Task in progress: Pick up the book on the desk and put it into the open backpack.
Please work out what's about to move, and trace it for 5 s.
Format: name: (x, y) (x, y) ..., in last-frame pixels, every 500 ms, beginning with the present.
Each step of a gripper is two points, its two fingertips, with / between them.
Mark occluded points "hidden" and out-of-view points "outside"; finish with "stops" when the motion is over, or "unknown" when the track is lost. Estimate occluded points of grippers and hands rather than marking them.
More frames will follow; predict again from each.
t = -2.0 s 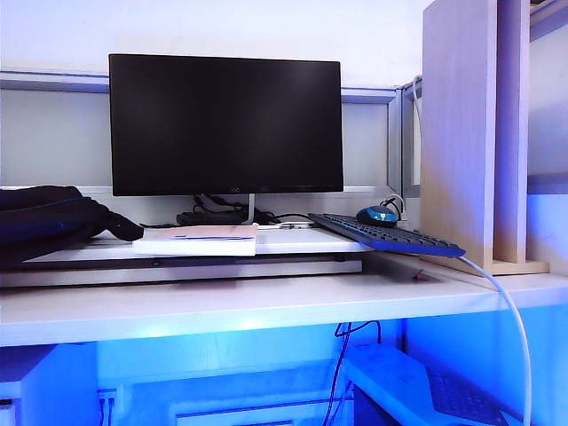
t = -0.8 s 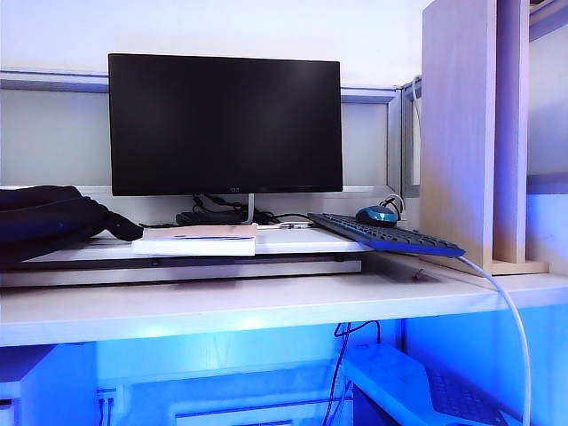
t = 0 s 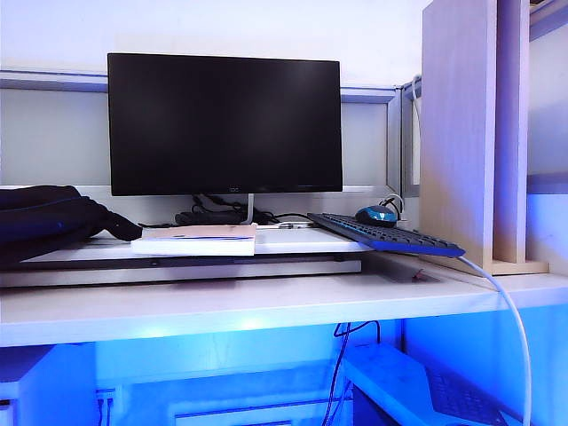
black backpack: (46, 222) (46, 222) (46, 222) (46, 222) (46, 222) (46, 222) (46, 222) (46, 222) (46, 210) (48, 193) (50, 189)
robot's right gripper: outside outside outside outside/(513, 18) (434, 28)/(469, 74) (417, 69)/(453, 111) (398, 77)/(431, 118) (395, 91)/(428, 131) (304, 112)/(329, 157) (279, 184)/(285, 232) (251, 219)/(260, 263)

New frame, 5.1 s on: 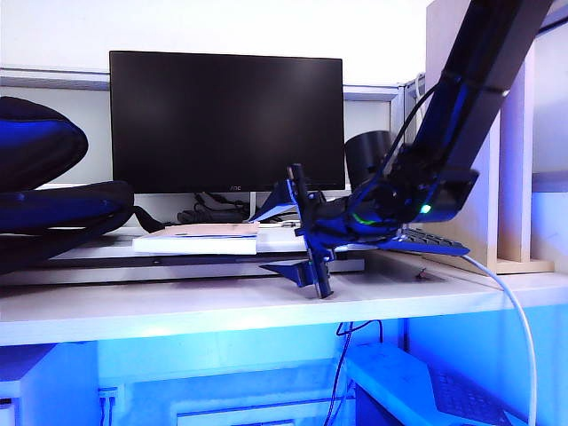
pink paperback book: (196, 239) (200, 235) (202, 222) (190, 203) (165, 182) (129, 176) (95, 184) (79, 197) (81, 223) (79, 227) (79, 229)
black backpack: (50, 188) (50, 188) (51, 189) (54, 189) (59, 188) (69, 188) (79, 190) (84, 196) (84, 200) (85, 215) (85, 229)
robot's left gripper: outside (1, 109)/(1, 104) (4, 109)/(4, 104) (6, 111)/(6, 106) (34, 110)/(34, 105) (82, 108)/(82, 103) (92, 100)/(91, 95) (118, 103)/(116, 96) (105, 123)/(100, 71) (123, 178)/(125, 119) (150, 184)/(159, 126)
robot's right gripper: (250, 223)/(259, 266) (231, 231)/(235, 256) (232, 213)/(233, 222) (231, 148)/(231, 158) (178, 126)/(180, 136) (161, 147)/(164, 157) (112, 165)/(114, 175) (102, 178)/(104, 190) (159, 167)/(170, 215) (173, 145)/(183, 190) (186, 152)/(199, 193)

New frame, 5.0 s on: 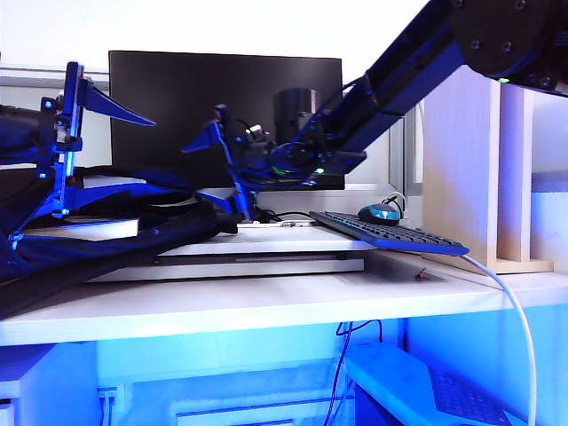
black backpack: (85, 231) (85, 213) (87, 231) stops
robot's left gripper: (150, 185)/(159, 127) (153, 134)/(160, 80) (166, 39)/outside outside outside outside outside outside outside outside outside
robot's right gripper: (183, 149)/(195, 191) (226, 145)/(247, 178) (248, 101)/(271, 130) (298, 20)/(328, 43) outside outside outside outside outside outside outside

